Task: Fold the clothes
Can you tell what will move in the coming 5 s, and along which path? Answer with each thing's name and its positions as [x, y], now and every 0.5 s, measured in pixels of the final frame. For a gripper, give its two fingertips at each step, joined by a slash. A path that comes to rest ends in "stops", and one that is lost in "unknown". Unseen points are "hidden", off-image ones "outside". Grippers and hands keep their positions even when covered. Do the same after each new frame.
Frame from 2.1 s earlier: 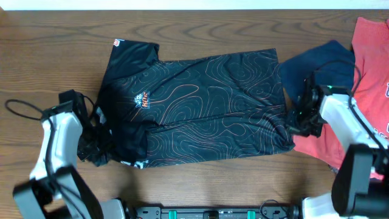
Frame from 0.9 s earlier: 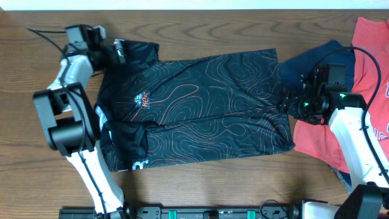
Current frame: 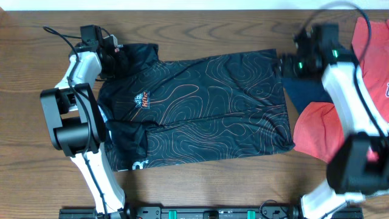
black patterned jersey: [191, 109] [191, 109] [191, 109] [191, 109] [191, 109] [191, 114] [191, 114] [191, 114] [193, 121] [194, 128] [196, 132]
robot's left gripper: [125, 68]/[129, 66] [126, 70]/[129, 69] [126, 72]/[129, 71] [127, 73]/[129, 72] [124, 71]/[124, 71] [102, 66]/[111, 63] [122, 61]/[137, 56] [138, 63]/[138, 63] [115, 64]/[116, 64] [110, 104]/[111, 104] [112, 132]/[113, 132]
robot's right gripper: [274, 67]/[293, 70] [265, 52]/[282, 55] [261, 47]/[274, 50] [271, 51]/[271, 51] [278, 59]/[278, 59] [296, 61]/[296, 61] [294, 60]/[294, 60] [294, 61]/[294, 61] [294, 60]/[294, 60] [303, 86]/[303, 86] [303, 111]/[303, 111]

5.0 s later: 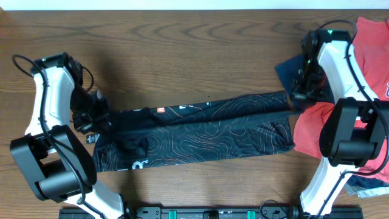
robot's left gripper: [112, 132]/[113, 132] [106, 147]/[116, 142] [115, 125]/[127, 118] [141, 113]/[157, 107] [147, 111]/[152, 109] [149, 119]/[150, 119] [173, 116]/[174, 116] [171, 119]/[182, 119] [150, 103]/[164, 102] [144, 104]/[156, 102] [152, 106]/[153, 106]
robot's right gripper: [303, 111]/[303, 111] [304, 124]/[305, 124] [296, 118]/[300, 119] [288, 116]/[292, 117] [287, 116]/[291, 117] [288, 116]/[291, 117] [288, 115]/[292, 116] [289, 118]/[294, 119] stops

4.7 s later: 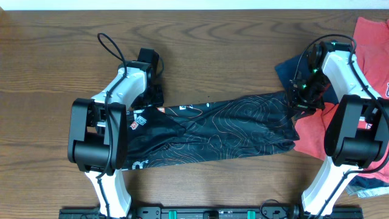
black patterned jersey: [196, 132] [196, 132] [196, 132] [196, 132] [198, 132] [199, 132] [198, 132] [202, 135] [205, 137] stops
robot's left gripper: [145, 106]/[157, 105] [155, 110]/[156, 110] [158, 107]/[159, 107] [166, 122]/[180, 122] [157, 122]/[172, 121] [141, 114]/[158, 110] [139, 115]/[159, 111] [139, 115]/[159, 111] [138, 116]/[159, 112] stops
robot's right gripper: [289, 117]/[295, 119] [290, 117]/[295, 119] [289, 117]/[295, 118] [289, 117]/[295, 118] [296, 125]/[302, 126] [279, 133]/[293, 136] [273, 131]/[284, 134] [290, 146]/[305, 150] [283, 130]/[297, 134] [281, 128]/[298, 131] [286, 130]/[305, 133]

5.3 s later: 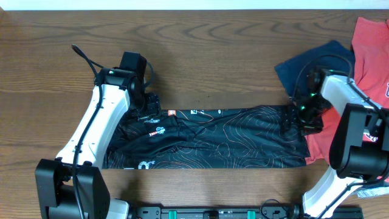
black patterned jersey: [206, 139] [205, 139] [193, 137] [178, 138] [173, 138] stops
robot's left gripper: [138, 119]/[159, 115] [137, 121]/[159, 116] [126, 124]/[147, 117] stops
robot's right gripper: [282, 132]/[301, 135] [286, 136]/[286, 136] [277, 121]/[277, 121] [219, 128]/[219, 128] [198, 133]/[199, 133] [181, 136]/[187, 133] [219, 127]/[228, 125] [203, 145]/[210, 142] [193, 149]/[199, 145] [202, 128]/[210, 124] [179, 119]/[187, 114]

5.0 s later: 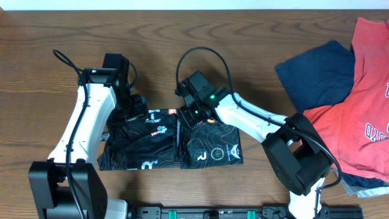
black patterned jersey: [173, 138] [173, 138] [173, 138] [173, 138] [171, 138] [173, 135] [165, 129] [152, 123] [169, 127] [179, 129] [181, 130]
robot's left gripper: [125, 124]/[147, 118] [115, 126]/[141, 119] [88, 136]/[117, 126] [100, 145]/[125, 139] [115, 139]/[116, 139] [120, 130]/[121, 130] [114, 115]/[115, 115] [99, 107]/[100, 107] [151, 108]/[152, 108] [186, 121]/[186, 121] [198, 124]/[200, 125]
robot's right gripper: [179, 119]/[187, 114] [191, 119]/[202, 113] [240, 110]/[262, 107] [241, 109]/[265, 107] [242, 109]/[265, 107] [242, 109]/[265, 107] [242, 108]/[265, 106] [252, 103]/[277, 102] [266, 99]/[292, 101] [266, 101]/[293, 103] [264, 98]/[292, 100]

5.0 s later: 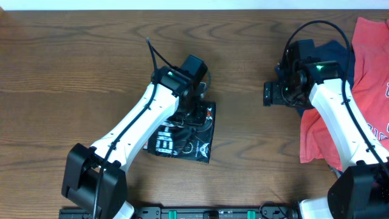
black patterned jersey: [181, 130] [183, 130] [183, 130] [183, 130] [183, 130] [183, 130] [179, 128] [172, 124] [166, 120] [160, 121] [160, 124]
robot's left gripper: [198, 124]/[200, 125] [164, 107]/[182, 107] [157, 111]/[173, 111] [157, 113]/[176, 112] [163, 109]/[177, 112] [168, 109]/[182, 115] [170, 111]/[171, 112] [156, 107]/[157, 107] [140, 102]/[141, 102] [131, 114]/[134, 113] [131, 126]/[135, 125]
robot's right gripper: [264, 98]/[292, 100] [236, 92]/[260, 89] [208, 117]/[223, 111] [209, 117]/[223, 112] [209, 117]/[223, 112] [209, 117]/[223, 112] [209, 118]/[224, 113] [208, 111]/[223, 106] [209, 112]/[224, 107] [195, 109]/[207, 102] [171, 103]/[174, 101]

